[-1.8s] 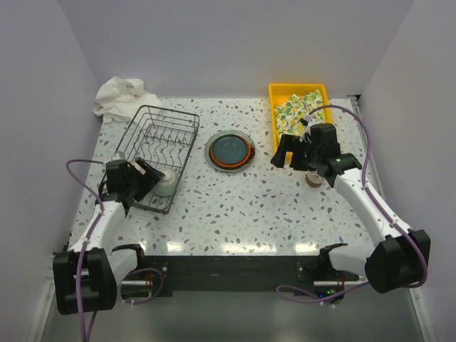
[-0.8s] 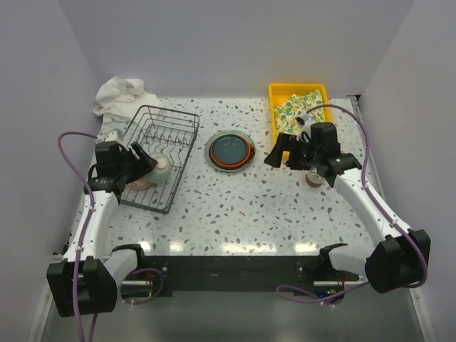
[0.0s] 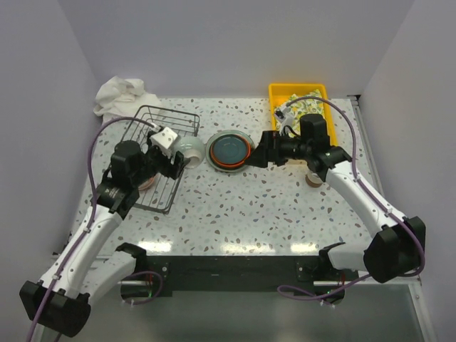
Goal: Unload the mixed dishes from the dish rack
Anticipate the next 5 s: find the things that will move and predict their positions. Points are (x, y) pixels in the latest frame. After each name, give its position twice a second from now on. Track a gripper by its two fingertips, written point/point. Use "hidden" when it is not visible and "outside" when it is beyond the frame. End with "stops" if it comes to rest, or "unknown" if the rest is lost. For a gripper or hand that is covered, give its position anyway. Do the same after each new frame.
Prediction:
pale green bowl: (190, 152) (215, 168) (229, 174) (235, 176) (238, 178) (251, 177) (274, 174) hidden hidden hidden (279, 185)
robot's left gripper: (174, 146)/(189, 158) (204, 157)/(211, 177) (222, 166)/(225, 186) (226, 167)/(227, 186) (225, 170)/(227, 189) (209, 165)/(221, 190) (189, 160)/(211, 177) (172, 158)/(199, 165) (168, 164)/(194, 169) (167, 164)/(194, 169) (162, 163)/(189, 164)
robot's right gripper: (245, 162)/(258, 158) (233, 153)/(241, 146) (228, 168)/(229, 162) (230, 177)/(230, 176) (230, 180)/(230, 180) (242, 179)/(243, 179) (260, 175)/(260, 175) (267, 176)/(267, 175) (266, 184)/(267, 184) (255, 191)/(273, 185) (249, 174)/(274, 167)

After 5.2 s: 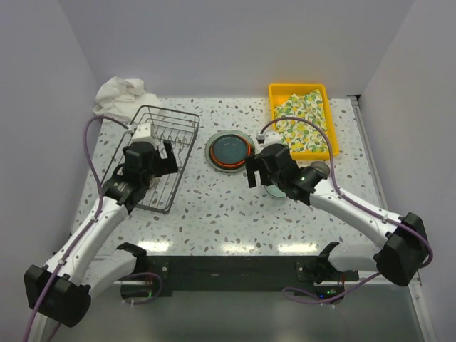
robot's left gripper: (149, 162)/(174, 158) (132, 172)/(156, 163) (130, 166)/(155, 173) (133, 164)/(154, 178) (137, 167)/(155, 182) (137, 168)/(155, 182) (137, 169)/(154, 182) (142, 170)/(156, 181) (140, 166)/(155, 177) (135, 160)/(154, 167) (140, 147)/(162, 149)
robot's right gripper: (249, 175)/(274, 168) (253, 177)/(277, 169) (258, 182)/(282, 172) (259, 183)/(283, 172) (259, 183)/(283, 172) (259, 185)/(283, 174) (259, 186)/(282, 174) (258, 187)/(281, 175) (256, 188)/(279, 176) (240, 191)/(260, 178) (222, 185)/(240, 174)

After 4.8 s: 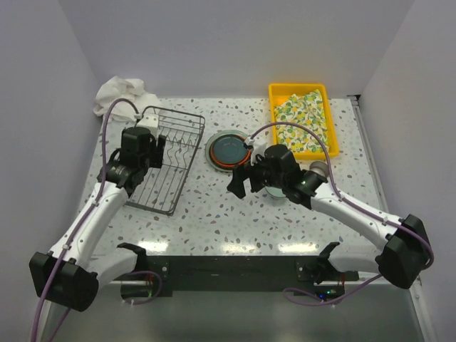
orange and white patterned bowl: hidden (171, 140) (196, 148) (215, 155) (223, 161) (246, 168) (268, 174) (276, 180) (278, 181) stops
robot's left gripper: (134, 150)/(155, 154) (158, 144)/(178, 145) (189, 154)/(200, 153) (202, 156)/(210, 155) (204, 161)/(212, 160) (171, 147)/(193, 149) (159, 147)/(184, 151) stops
robot's right gripper: (228, 187)/(246, 175) (215, 178)/(232, 170) (217, 165)/(230, 165) (214, 160)/(223, 161) (221, 160)/(222, 160) (253, 170)/(255, 170) (288, 181)/(289, 181) (287, 185)/(289, 186) (287, 183)/(291, 184) (287, 182)/(294, 183) (288, 180)/(297, 181)

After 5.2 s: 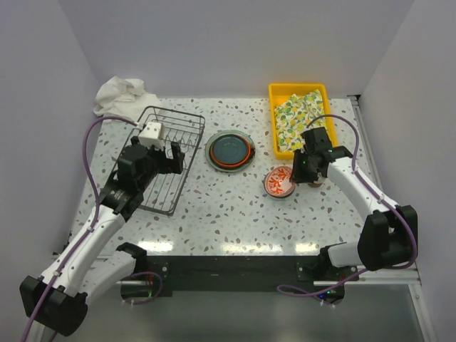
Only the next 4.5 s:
robot's left gripper: (158, 149)/(183, 154) (158, 150)/(183, 154) (157, 150)/(182, 154) (157, 150)/(182, 155) (157, 150)/(182, 155) (145, 149)/(172, 151) (119, 152)/(150, 151) (94, 172)/(127, 169) (82, 193)/(113, 190) (79, 195)/(108, 189)
robot's right gripper: (291, 180)/(296, 181) (292, 188)/(293, 188) (287, 183)/(293, 185) (290, 182)/(293, 182) (290, 184)/(291, 184) (295, 161)/(311, 164) (336, 157)/(366, 167) (352, 184)/(383, 191) (356, 196)/(387, 200) (356, 197)/(388, 202)

